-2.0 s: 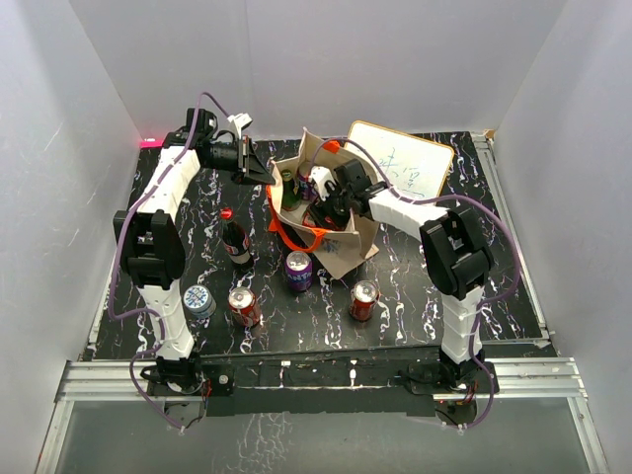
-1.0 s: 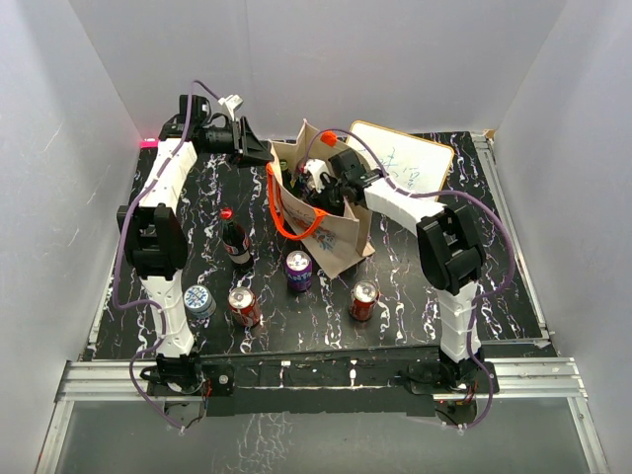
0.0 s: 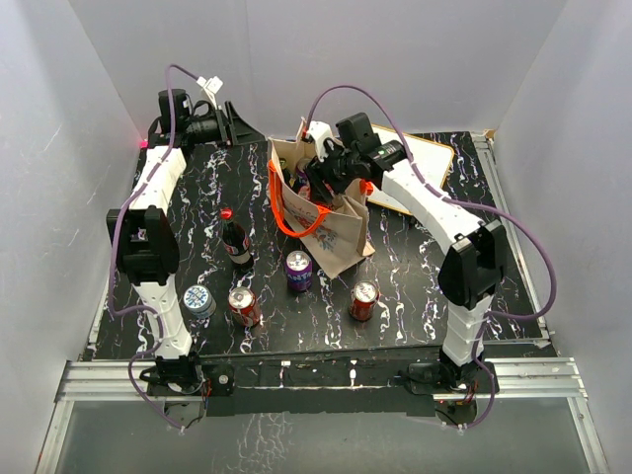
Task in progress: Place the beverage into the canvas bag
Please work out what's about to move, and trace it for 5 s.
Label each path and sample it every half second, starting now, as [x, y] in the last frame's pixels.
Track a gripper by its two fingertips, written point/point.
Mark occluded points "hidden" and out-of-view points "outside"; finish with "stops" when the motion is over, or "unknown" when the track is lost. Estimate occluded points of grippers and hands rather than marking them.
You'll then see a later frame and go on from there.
robot's left gripper: [258, 140]/[265, 137] [259, 129]/[266, 129] [262, 127]/[270, 128] [258, 126]/[268, 129] [261, 142]/[272, 145] [268, 148]/[279, 150] [268, 150]/[279, 152] [266, 151]/[277, 154] [264, 148]/[274, 152] [264, 147]/[274, 151] [256, 140]/[268, 143]
robot's right gripper: [312, 197]/[325, 182] [318, 182]/[324, 176] [325, 182]/[328, 178] [321, 207]/[337, 188] [322, 220]/[336, 199] [320, 226]/[336, 200] [321, 234]/[337, 209] [320, 233]/[335, 210] [320, 226]/[331, 211] [318, 217]/[329, 203] [318, 203]/[319, 201]

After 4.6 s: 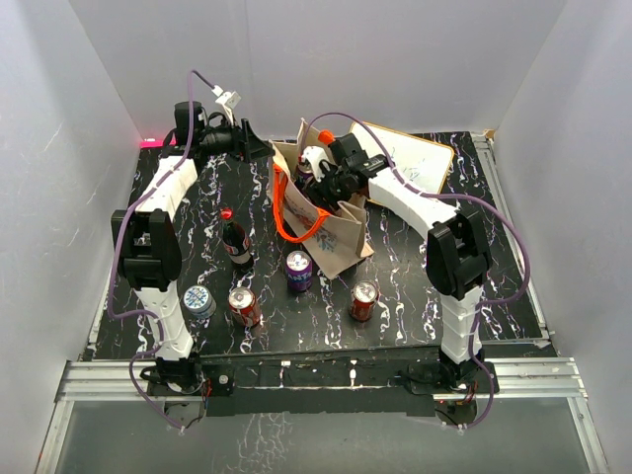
robot's left gripper: [264, 147]/[274, 151] [252, 137]/[265, 140] [250, 133]/[264, 135] [250, 132]/[264, 135] [249, 132]/[264, 135] [248, 127]/[262, 131] [247, 122]/[262, 127] [251, 120]/[264, 128] [271, 131]/[281, 150] [295, 152]/[298, 176] [300, 166]/[298, 191]
robot's right gripper: [317, 215]/[328, 202] [318, 203]/[319, 201] [316, 213]/[333, 195] [321, 234]/[339, 214] [326, 239]/[336, 226] [329, 221]/[330, 219] [324, 196]/[326, 194] [322, 186]/[327, 182] [328, 208]/[340, 193] [340, 230]/[348, 218] [336, 234]/[344, 224]

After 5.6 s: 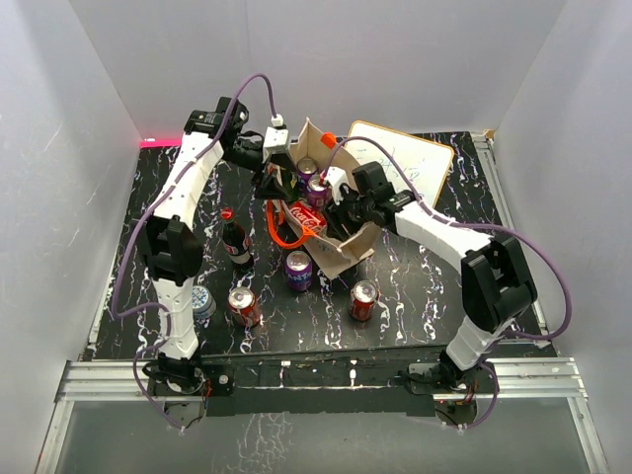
canvas bag with orange handles: [324, 201] [322, 201] [321, 201] [318, 200] [315, 199] stops
red cola can: [309, 217] [307, 214] [305, 211] [302, 210] [299, 210] [303, 207] [310, 206] [308, 205] [302, 206] stops
robot's left gripper: [296, 172]/[292, 199] [293, 172]/[288, 199] [293, 169]/[289, 196] [287, 164]/[285, 192] [286, 162]/[285, 190] [286, 160]/[286, 189] [285, 162]/[286, 191] [285, 162]/[286, 191] [283, 163]/[285, 191] [280, 162]/[283, 190] [277, 160]/[282, 187]
robot's right gripper: [328, 233]/[339, 220] [317, 232]/[333, 215] [308, 235]/[324, 216] [306, 232]/[320, 216] [307, 226]/[322, 211] [309, 211]/[325, 199] [307, 201]/[324, 191] [303, 194]/[320, 183] [294, 203]/[311, 191] stops

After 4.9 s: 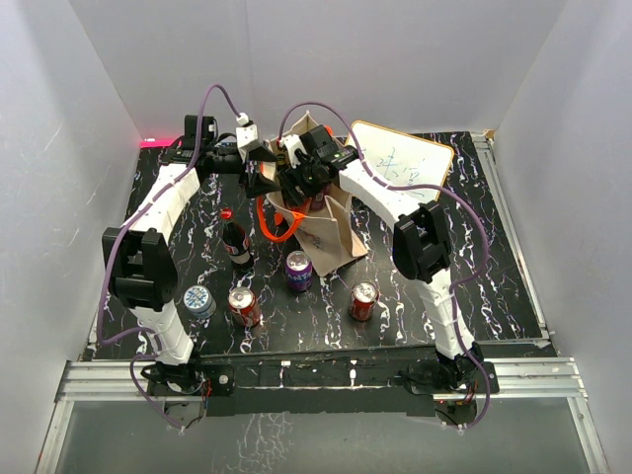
red cola can: [300, 205] [300, 205] [299, 204] [299, 204] [299, 204] [299, 204] [299, 204] [305, 204] [309, 211] [311, 214] [312, 218]
robot's right gripper: [290, 204]/[307, 190] [291, 203]/[307, 189] [289, 202]/[304, 187] [288, 203]/[304, 188] [284, 205]/[303, 187] [281, 205]/[301, 186] [281, 204]/[302, 185] [279, 197]/[300, 177] [282, 193]/[304, 173] [304, 222]/[326, 201] [305, 232]/[328, 214]

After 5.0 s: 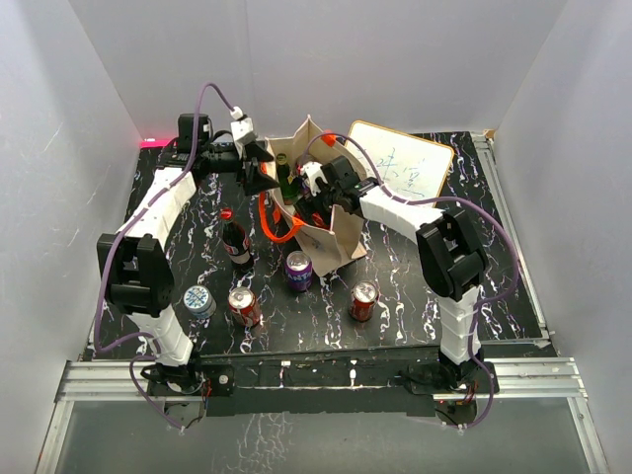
red cola can: [312, 218] [310, 217] [310, 216] hidden hidden [311, 215] [309, 215] [309, 216] [308, 216] [302, 210] [301, 202]
robot's left gripper: [273, 160]/[280, 183] [262, 155]/[278, 160] [275, 172]/[284, 169] [280, 168]/[281, 167] [278, 168]/[280, 168] [276, 173]/[278, 173] [277, 173]/[279, 173] [278, 173]/[279, 173] [278, 175]/[280, 175] [279, 171]/[281, 171] [268, 158]/[281, 161]
robot's right gripper: [305, 232]/[328, 214] [306, 232]/[326, 215] [306, 233]/[325, 217] [309, 232]/[324, 219] [311, 231]/[325, 218] [306, 199]/[308, 198] [305, 215]/[322, 200] [311, 240]/[329, 219] [313, 236]/[325, 222] [311, 227]/[325, 211] [309, 205]/[324, 190]

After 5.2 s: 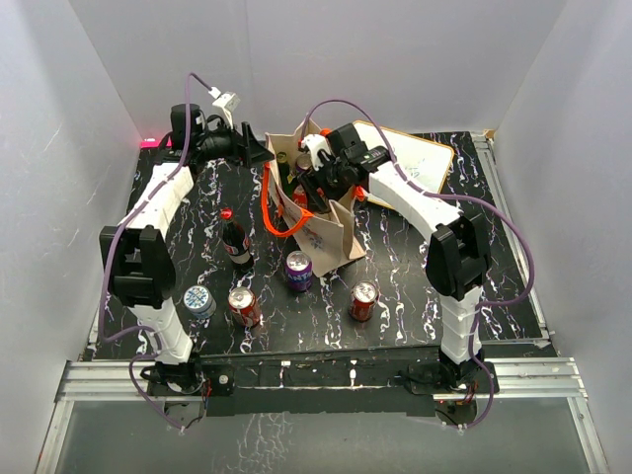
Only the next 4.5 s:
red cola can: [301, 199] [302, 188] [312, 181] [319, 175] [327, 169] [332, 165] [332, 162] stops
robot's left gripper: [262, 150]/[275, 156] [274, 126]/[284, 139] [289, 145]/[296, 160] [311, 153]/[315, 175] [324, 161]/[328, 192] [331, 166]/[335, 188] [332, 165]/[339, 185] [333, 160]/[341, 178] [333, 163]/[341, 180] [332, 167]/[341, 183]
robot's right gripper: [310, 207]/[327, 193] [308, 192]/[326, 178] [316, 186]/[335, 172] [326, 170]/[347, 159] [324, 169]/[344, 160] [325, 167]/[344, 158] [324, 160]/[343, 152] [322, 154]/[345, 145] stops

